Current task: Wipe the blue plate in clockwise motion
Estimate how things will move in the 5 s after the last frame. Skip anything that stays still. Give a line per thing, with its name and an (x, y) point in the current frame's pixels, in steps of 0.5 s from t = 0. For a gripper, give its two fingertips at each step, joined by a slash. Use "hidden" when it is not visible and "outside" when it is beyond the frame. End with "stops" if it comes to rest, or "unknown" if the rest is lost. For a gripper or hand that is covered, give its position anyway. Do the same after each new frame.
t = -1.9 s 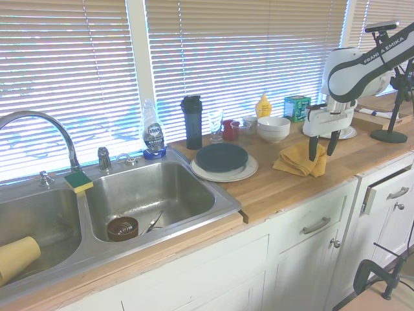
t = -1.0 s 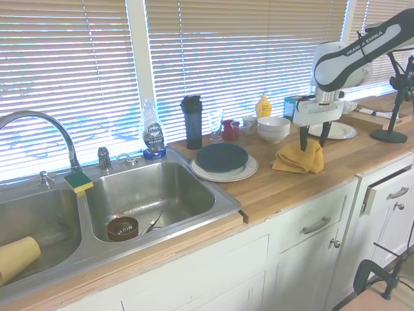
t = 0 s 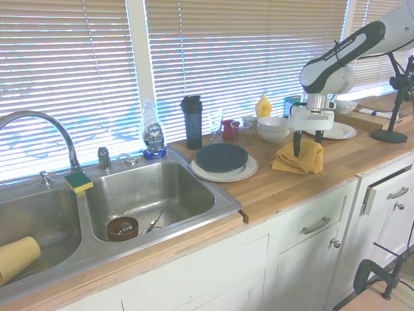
yellow cloth: (299, 158) (299, 158) (299, 158) (297, 157) (293, 150) (284, 135) (264, 127) (245, 140) (233, 150) (229, 157) (225, 160)
robot gripper: (296, 157)/(316, 151) (297, 158)/(315, 152) (298, 158)/(313, 153) (300, 157)/(309, 153) (296, 148)/(303, 145) (285, 130)/(291, 127) (265, 121)/(271, 119) (246, 135)/(251, 132) (233, 146)/(238, 142) (230, 155)/(235, 152) (226, 161)/(231, 157)

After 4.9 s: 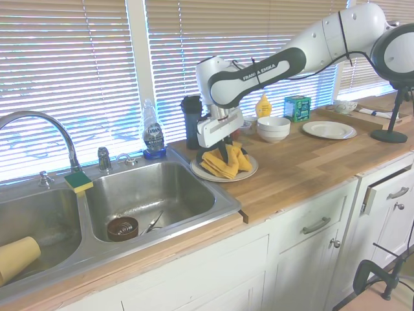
yellow cloth: (226, 161) (221, 156) (223, 150) (225, 156) (227, 163) (219, 162) (220, 155) (231, 151) (234, 160) (250, 152) (268, 144)
robot gripper: (226, 163)/(232, 158) (223, 156)/(229, 152) (226, 148)/(232, 145) (228, 156)/(233, 152) (230, 164)/(235, 159) (221, 163)/(226, 159) (223, 154)/(228, 150) (234, 150)/(239, 147) (237, 161)/(242, 157) (251, 151)/(257, 147) (269, 140)/(275, 137)

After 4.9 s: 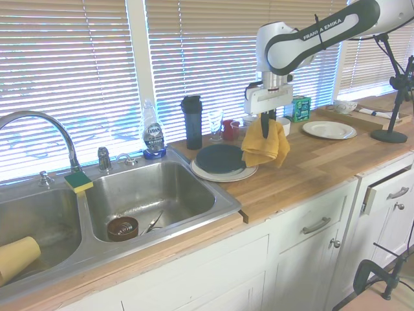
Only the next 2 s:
yellow cloth: (265, 143) (281, 150) (294, 158) (297, 160) (300, 159)
robot gripper: (265, 139)/(272, 135) (282, 148)/(288, 145) (296, 156)/(303, 154) (301, 160)/(308, 156) (305, 157)/(312, 154)

